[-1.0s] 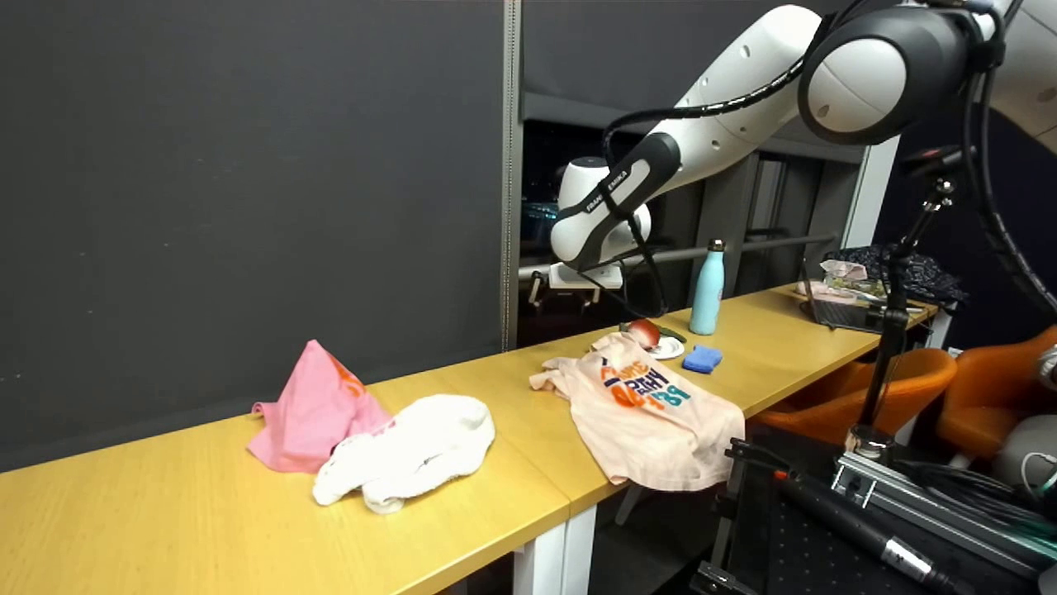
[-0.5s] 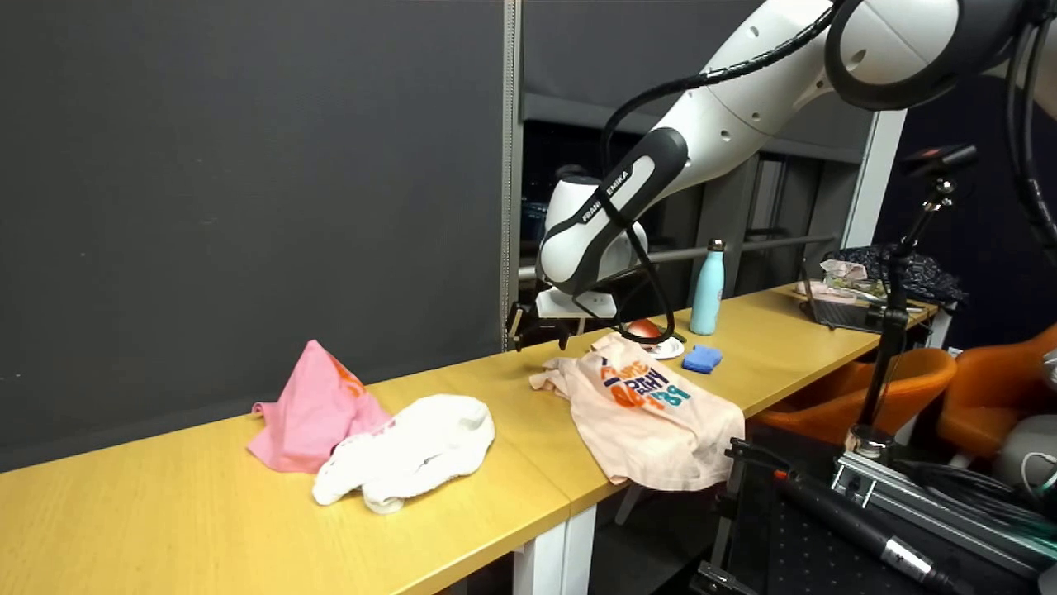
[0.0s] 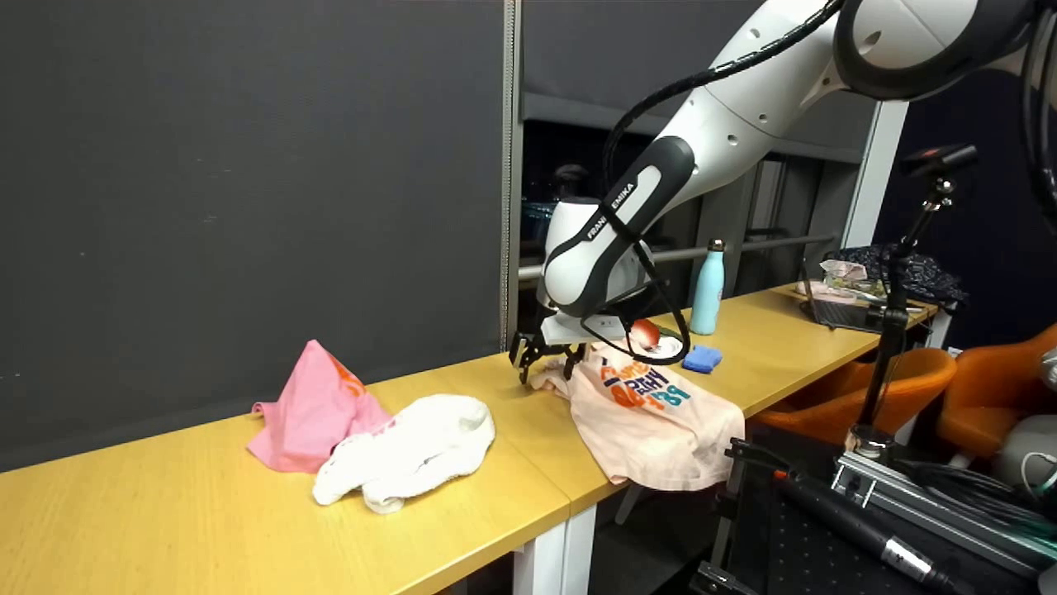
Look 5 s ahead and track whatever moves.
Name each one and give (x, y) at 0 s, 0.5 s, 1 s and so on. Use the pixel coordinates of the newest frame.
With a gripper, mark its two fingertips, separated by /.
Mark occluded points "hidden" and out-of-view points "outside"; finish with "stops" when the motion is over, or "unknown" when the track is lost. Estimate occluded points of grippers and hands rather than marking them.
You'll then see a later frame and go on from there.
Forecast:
peach printed T-shirt: (646, 413) (647, 413) (646, 413) (643, 412) (635, 412) (628, 415) stops
gripper: (566, 375)/(525, 379) (567, 386)/(545, 389) (558, 383)/(558, 383) (539, 357)/(538, 357) (506, 333)/(505, 333) (493, 334)/(491, 334) (521, 326)/(497, 328) (577, 325)/(539, 331) (629, 347)/(591, 355) (641, 376)/(604, 388) (650, 386)/(613, 399)

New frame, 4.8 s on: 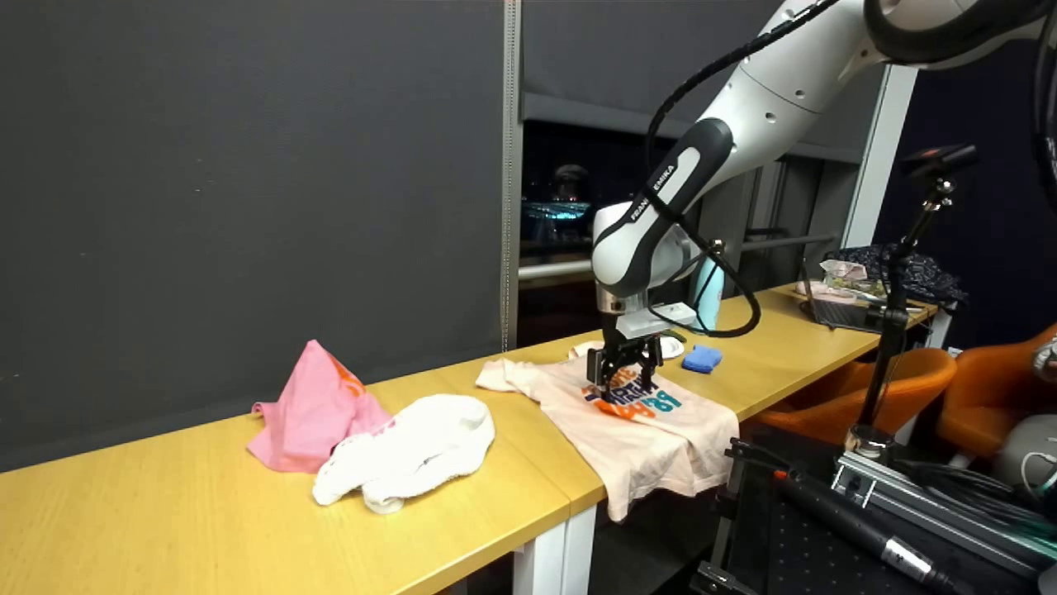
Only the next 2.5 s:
gripper: (646, 387)/(609, 400) (657, 386)/(620, 398) (642, 392)/(605, 403) (648, 390)/(611, 400) (666, 381)/(629, 389) (660, 370)/(624, 376)

